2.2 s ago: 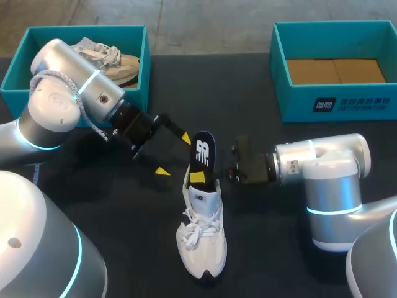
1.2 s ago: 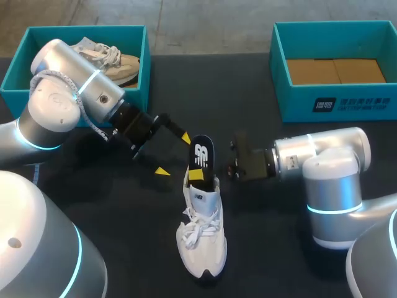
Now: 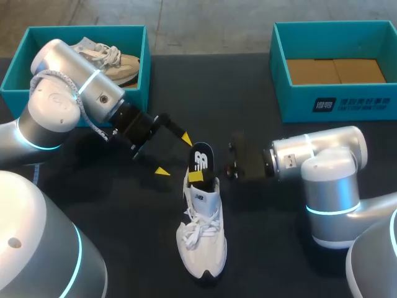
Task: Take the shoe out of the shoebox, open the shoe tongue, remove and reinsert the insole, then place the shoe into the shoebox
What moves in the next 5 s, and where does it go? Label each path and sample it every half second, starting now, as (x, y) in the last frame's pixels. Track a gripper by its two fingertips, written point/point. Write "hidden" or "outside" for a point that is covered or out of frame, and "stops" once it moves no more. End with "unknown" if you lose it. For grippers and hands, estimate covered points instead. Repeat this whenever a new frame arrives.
black insole with white logo: (202, 201) (202, 206) (201, 204) (201, 204) (201, 208) (201, 212) (202, 211) (202, 210) (202, 211) (202, 215) (202, 216)
robot's right gripper: (189, 178)/(189, 178) (189, 183)/(189, 183) (187, 175)/(189, 173) (187, 169)/(188, 169) (188, 175)/(188, 175) (188, 183)/(188, 183) (188, 176)/(190, 174) (190, 171)/(191, 171) (191, 174)/(191, 174) (191, 182)/(191, 182) (189, 180)/(191, 180)

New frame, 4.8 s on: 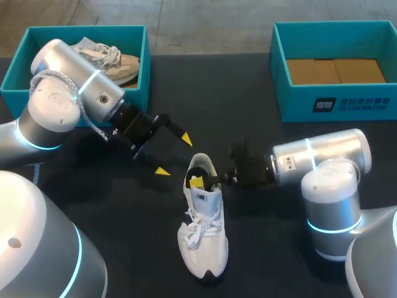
robot's right gripper: (191, 185)/(191, 185) (187, 173)/(192, 171) (192, 173)/(197, 170) (196, 176)/(200, 173) (196, 175)/(196, 175) (193, 182)/(194, 182) (190, 176)/(196, 173) (188, 169)/(198, 164) (198, 166)/(209, 161) (204, 169)/(211, 166) (204, 164)/(204, 164)

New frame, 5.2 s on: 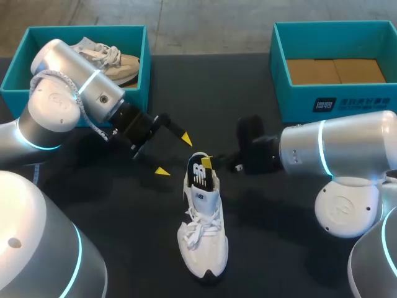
robot's left gripper: (189, 147)/(170, 173) (188, 145)/(169, 171) (185, 147)/(165, 172) (179, 144)/(158, 169) (170, 141)/(149, 165) (159, 138)/(139, 163) (152, 136)/(132, 160) (151, 135)/(131, 159) (148, 133)/(128, 157) (145, 132)/(125, 155) (145, 132)/(125, 155)
robot's right gripper: (203, 163)/(203, 163) (203, 164)/(203, 164) (201, 166)/(201, 166) (192, 163)/(192, 163) (192, 165)/(192, 165) (191, 166)/(191, 166) (197, 165)/(197, 165) (195, 164)/(195, 164) (196, 165)/(196, 165) (197, 166)/(197, 166) (199, 171)/(199, 171)

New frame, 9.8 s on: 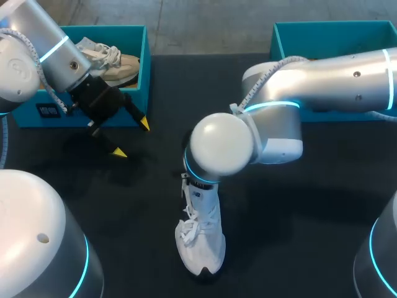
robot's right gripper: (196, 172)/(196, 172) (200, 163)/(200, 163) (198, 165)/(198, 165) (197, 168)/(197, 168) (197, 172)/(197, 172) (197, 170)/(197, 170) (198, 180)/(198, 180) (199, 184)/(199, 184) (197, 180)/(197, 180) (196, 171)/(196, 171) (198, 169)/(198, 169)

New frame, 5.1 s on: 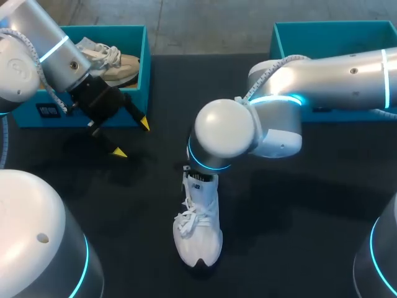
robot's right gripper: (198, 170)/(198, 170) (199, 175)/(199, 175) (199, 177)/(199, 177) (201, 185)/(201, 185) (197, 189)/(206, 188) (194, 184)/(207, 183) (191, 185)/(211, 182) (187, 182)/(216, 178) (185, 182)/(217, 178) (187, 188)/(218, 185) (187, 193)/(216, 189)

